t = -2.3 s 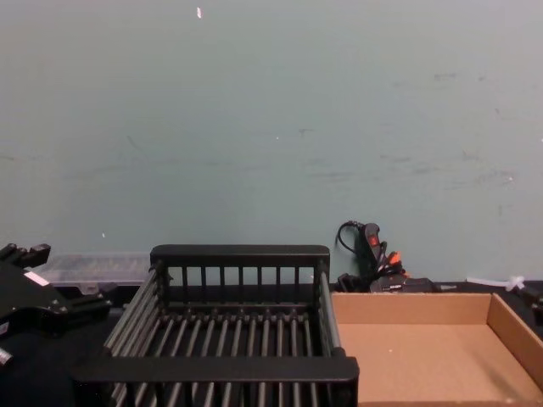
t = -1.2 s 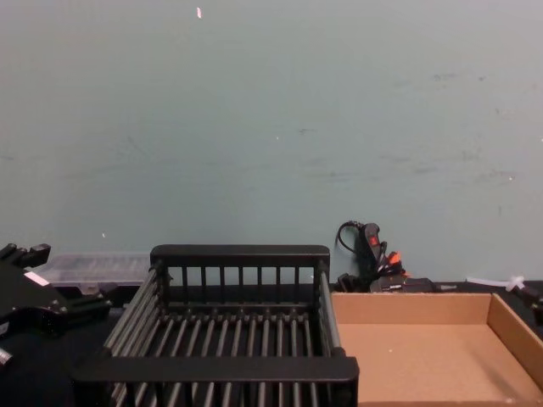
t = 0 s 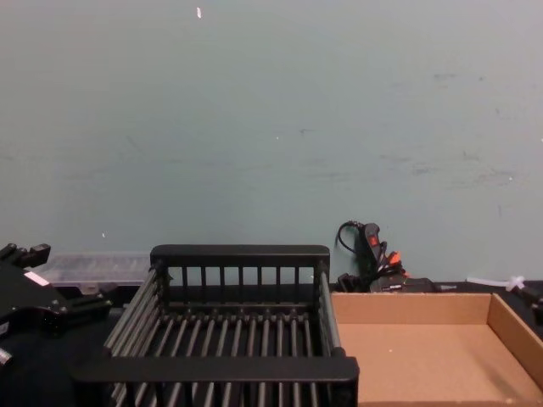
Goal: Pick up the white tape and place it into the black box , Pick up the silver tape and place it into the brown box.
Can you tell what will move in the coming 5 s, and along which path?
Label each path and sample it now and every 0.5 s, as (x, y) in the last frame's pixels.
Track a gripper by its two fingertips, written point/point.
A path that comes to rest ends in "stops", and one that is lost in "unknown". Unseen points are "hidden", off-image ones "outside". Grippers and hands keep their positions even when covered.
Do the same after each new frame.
robot's right gripper: (527, 284)/outside (528, 282)/outside (535, 283)/outside (529, 320)/outside (534, 385)/outside outside outside outside outside outside outside

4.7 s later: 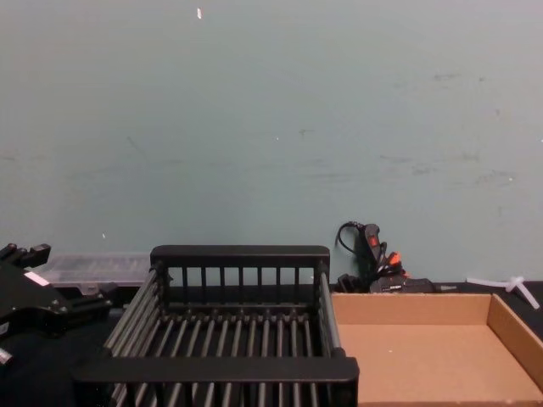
silver tape roll: hidden hidden hidden hidden (510, 338) (471, 291) (449, 308) (438, 321) (462, 350) (476, 355) (476, 355)
robot's right gripper: outside outside outside outside (528, 294)/(538, 291) (486, 252)/(495, 251) (456, 274)/(465, 272) (450, 296)/(459, 294) (443, 296)/(462, 292) (428, 299)/(475, 288) (423, 300)/(481, 287)

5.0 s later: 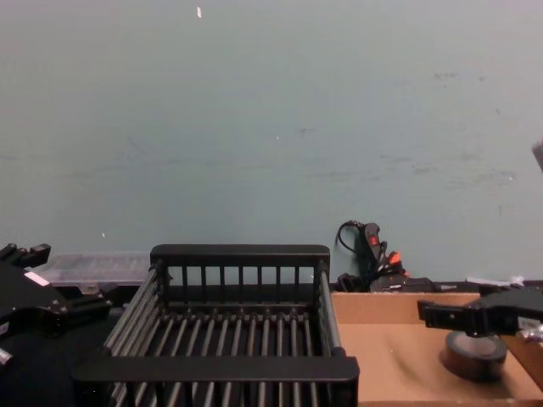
robot's right gripper: (423, 300)/(481, 287) (423, 300)/(481, 287) (423, 300)/(481, 287) (423, 300)/(481, 287) (423, 300)/(480, 287) (436, 307)/(495, 292) (416, 383)/(477, 357) outside outside outside outside

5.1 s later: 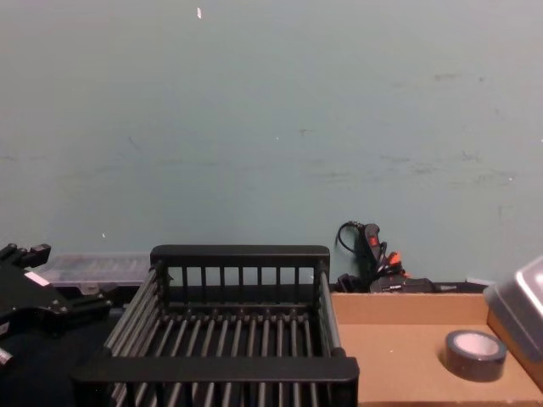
white tape roll: hidden hidden hidden hidden hidden hidden hidden hidden (333, 369) (309, 322) (276, 282)
robot's right gripper: outside outside outside outside outside outside outside outside/(371, 405) (357, 332)/(363, 327) (333, 275)/(339, 271) (303, 244)/(310, 241)

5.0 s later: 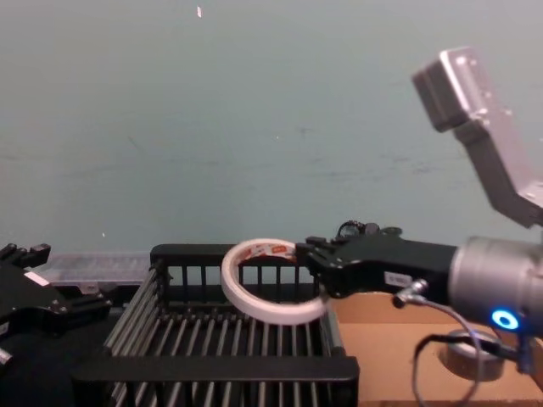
white tape roll: (276, 282) (248, 287) (244, 308) (248, 332) (255, 360) stops
robot's right gripper: (303, 244)/(310, 241) (273, 252)/(279, 249) (269, 274)/(275, 271) (263, 275)/(278, 269) (249, 281)/(288, 263) (243, 274)/(296, 252) (308, 206)/(365, 189) (398, 216)/(458, 203) (403, 240)/(463, 227) stops

